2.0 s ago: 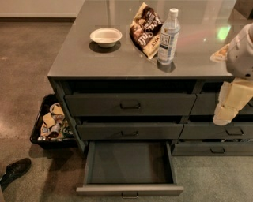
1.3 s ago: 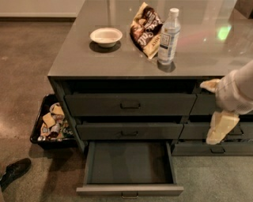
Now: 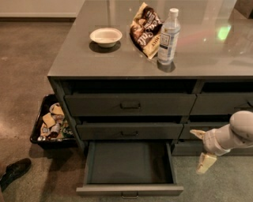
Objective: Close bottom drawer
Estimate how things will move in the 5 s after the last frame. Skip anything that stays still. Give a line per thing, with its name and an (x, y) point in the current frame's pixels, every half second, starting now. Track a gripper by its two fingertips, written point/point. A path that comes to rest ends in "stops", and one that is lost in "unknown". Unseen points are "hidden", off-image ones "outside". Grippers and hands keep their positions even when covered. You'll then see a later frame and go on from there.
robot gripper: (190, 131)/(199, 173) (186, 144)/(195, 184) (183, 156)/(190, 196) (181, 158)/(187, 197) (177, 162)/(179, 200) (166, 164)/(168, 200) (160, 166)/(164, 200) (157, 167)/(162, 200) (155, 169)/(161, 200) (154, 172)/(159, 196) (154, 175)/(155, 185)

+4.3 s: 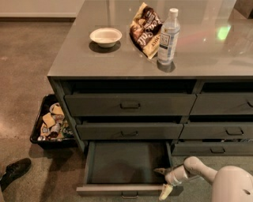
dark gray drawer with metal handle: (130, 168) (130, 165) (129, 163) (129, 162) (130, 161) (129, 160) (129, 159) (129, 155) (129, 153) stops
robot gripper: (154, 170)/(161, 199) (154, 174)/(156, 188) (153, 174)/(154, 184) (152, 169)/(154, 185) (149, 157)/(153, 187) (146, 156)/(151, 181) (144, 156)/(148, 176) (144, 161)/(145, 169) (143, 158)/(144, 165) (143, 154)/(143, 164) (144, 148)/(144, 171)

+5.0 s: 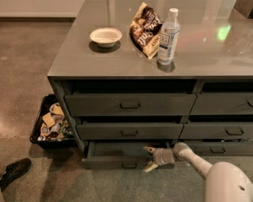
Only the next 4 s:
dark gray drawer with metal handle: (129, 151) (129, 151) (129, 151) (129, 151) (129, 151) (129, 151) (129, 150) (129, 148) (129, 144)
robot gripper: (144, 148)/(144, 171) (147, 145)/(147, 175) (149, 151)/(150, 177) (148, 162)/(148, 172) (147, 165)/(147, 168) (146, 164)/(146, 166) (145, 163)/(145, 165) (146, 159)/(146, 168) (149, 148)/(149, 178)

